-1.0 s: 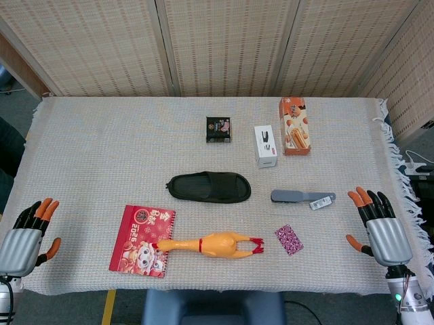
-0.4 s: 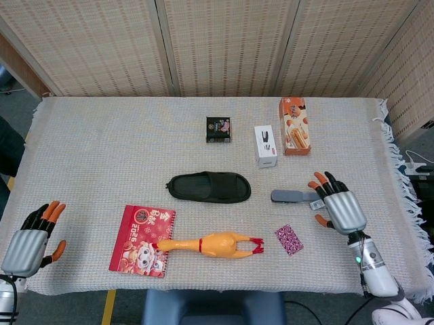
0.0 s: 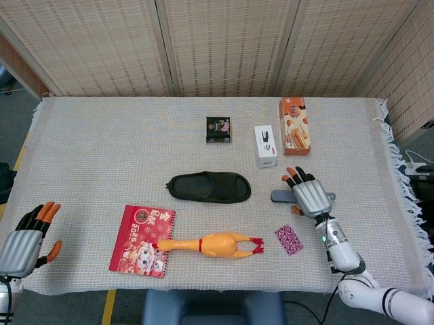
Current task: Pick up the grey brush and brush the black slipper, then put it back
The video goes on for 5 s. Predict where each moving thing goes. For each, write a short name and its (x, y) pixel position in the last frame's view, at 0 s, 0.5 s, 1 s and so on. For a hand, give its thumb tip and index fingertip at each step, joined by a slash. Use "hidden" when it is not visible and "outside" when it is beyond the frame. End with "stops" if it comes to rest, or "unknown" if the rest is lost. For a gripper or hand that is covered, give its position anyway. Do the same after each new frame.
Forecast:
grey brush: (301, 197) (301, 197) (300, 197) (294, 189) (264, 184) (255, 183) (252, 183) (240, 185) (239, 186) (240, 186) (235, 188)
right robot hand: (293, 207)/(283, 178) (292, 205)/(285, 185) (290, 204)/(286, 188) (282, 195)/(279, 180) (252, 191)/(249, 177) (243, 190)/(240, 176) (240, 191)/(236, 176) (229, 193)/(224, 178) (228, 194)/(223, 179) (229, 193)/(224, 178) (224, 195)/(219, 180)

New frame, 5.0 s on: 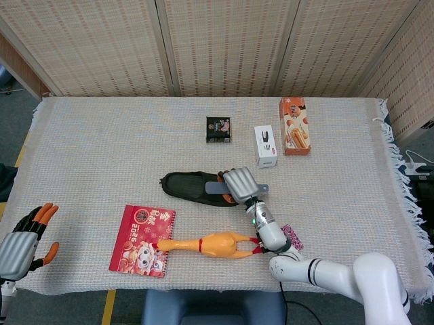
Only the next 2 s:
grey brush: (235, 188) (261, 191) (296, 199) (302, 204) (300, 200)
left robot hand: (56, 244)/(57, 207) (59, 244)/(60, 207) (61, 245)/(63, 208) (65, 246)/(68, 210) (66, 247)/(69, 211)
right robot hand: (224, 195)/(219, 180) (250, 198)/(245, 182) (285, 206)/(280, 191) (294, 212)/(284, 193) (296, 209)/(281, 182)

